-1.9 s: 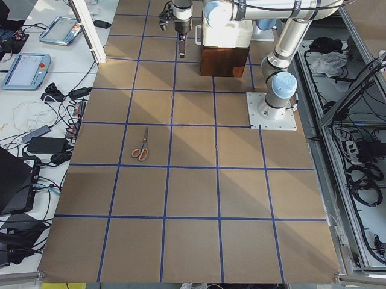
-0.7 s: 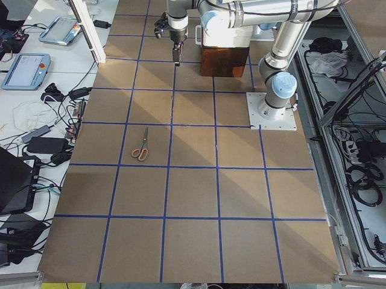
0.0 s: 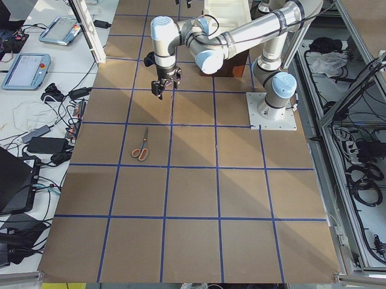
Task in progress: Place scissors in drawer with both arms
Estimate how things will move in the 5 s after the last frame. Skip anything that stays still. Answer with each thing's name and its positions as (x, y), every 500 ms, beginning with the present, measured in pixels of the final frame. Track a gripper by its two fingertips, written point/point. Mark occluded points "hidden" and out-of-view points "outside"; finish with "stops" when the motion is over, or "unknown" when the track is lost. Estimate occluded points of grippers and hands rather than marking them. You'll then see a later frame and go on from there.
orange-handled scissors: (142, 146) (142, 146) (142, 146) (142, 146) (142, 146) (142, 146) (142, 146) (142, 146) (142, 146) (142, 140) (144, 131)
robot's left gripper: (162, 99)/(176, 88) (154, 112)/(171, 106) (145, 122)/(163, 119) (139, 132)/(157, 133) (133, 138)/(151, 140) (134, 143)/(151, 144) (136, 144)/(152, 145) (138, 145)/(150, 146) (141, 145)/(147, 146) (141, 139)/(147, 140) (143, 127)/(150, 127)
robot's right gripper: (189, 10)/(178, 6) (193, 22)/(180, 22) (195, 27)/(181, 30) (199, 31)/(185, 36) (198, 34)/(185, 40) (198, 35)/(185, 41) (198, 36)/(185, 42) (197, 37)/(185, 43) (197, 37)/(184, 43) (194, 38)/(181, 43) (191, 38)/(178, 43)

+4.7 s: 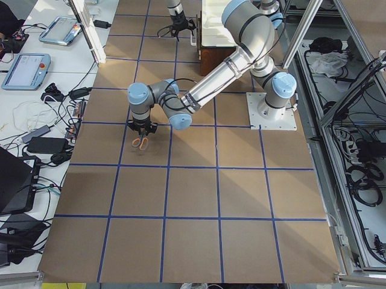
orange-handled scissors: (142, 136) (145, 127) (147, 121) (147, 118) (148, 115) (149, 113) (149, 112) (149, 112) (150, 110) (150, 108) (151, 101)
wooden drawer with white handle: (209, 40) (207, 40) (205, 40) (202, 40) (198, 40) (195, 40) (192, 40) (189, 40) stops
robot's left gripper: (141, 134)/(148, 135) (145, 122)/(152, 122) (146, 114)/(152, 114) (147, 111)/(154, 112) (148, 111)/(154, 112) (148, 111)/(155, 111) (148, 111)/(155, 112) (149, 111)/(156, 112) (149, 108)/(155, 108) stops
robot's right gripper: (193, 38)/(180, 43) (190, 38)/(177, 43) (188, 38)/(175, 42) (183, 39)/(170, 43) (180, 39)/(167, 43) (177, 39)/(164, 43) (174, 39)/(161, 42) (172, 40)/(159, 43) (170, 40)/(156, 43) (170, 39)/(156, 42) (169, 36)/(155, 38)

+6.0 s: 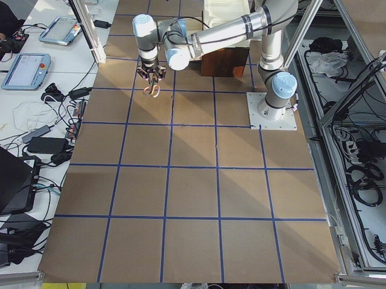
orange-handled scissors: (153, 84) (164, 67) (176, 50) (185, 37) (187, 38) (189, 40) (189, 45) stops
robot's left gripper: (151, 85)/(157, 85) (160, 60)/(167, 60) (173, 43)/(179, 43) (184, 39)/(190, 39) (188, 38)/(193, 38) (187, 41)/(192, 40) (185, 40)/(192, 40) (177, 32)/(191, 30) (169, 31)/(179, 23) (169, 47)/(172, 36) (172, 55)/(174, 44)
robot's right gripper: (167, 4)/(154, 1) outside outside outside stops

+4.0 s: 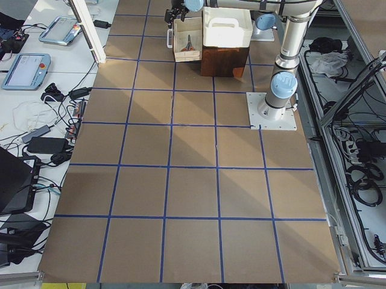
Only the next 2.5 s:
robot's left gripper: (169, 31)/(179, 23) (169, 48)/(172, 37) (172, 55)/(174, 44) (176, 52)/(178, 40) stops

